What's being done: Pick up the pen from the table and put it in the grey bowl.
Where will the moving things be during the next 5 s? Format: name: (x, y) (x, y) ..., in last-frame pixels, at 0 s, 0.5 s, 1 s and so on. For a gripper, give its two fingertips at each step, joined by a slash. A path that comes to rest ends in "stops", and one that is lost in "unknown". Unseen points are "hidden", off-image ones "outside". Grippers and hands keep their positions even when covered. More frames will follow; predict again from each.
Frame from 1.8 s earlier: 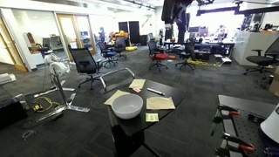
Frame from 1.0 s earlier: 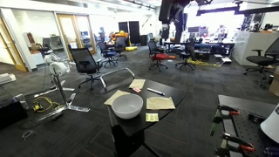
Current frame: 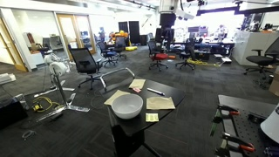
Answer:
gripper: (167, 48)/(159, 50) (166, 57)/(159, 60) (167, 67)/(160, 71) (167, 67)/(160, 71) (165, 72)/(159, 76) (164, 76)/(158, 81) (161, 79)/(156, 84) (159, 83)/(154, 88) (157, 84)/(152, 90) (155, 86)/(150, 91) (153, 89)/(151, 90)

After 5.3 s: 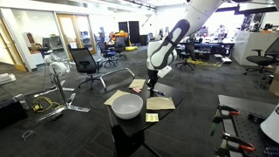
white pen with blue cap: (156, 92) (152, 87) (145, 80) (139, 79) (132, 83) (127, 89) (123, 93) (123, 100) (127, 109) stops
gripper: (152, 89)/(152, 90) (148, 85)/(147, 86) (141, 76)/(140, 77) (132, 77)/(132, 78) (126, 82)/(126, 83) (122, 88)/(123, 89) (118, 93)/(118, 94) (116, 97)/(117, 99) (115, 95)/(118, 101) (112, 86)/(116, 93) (119, 76)/(123, 83)

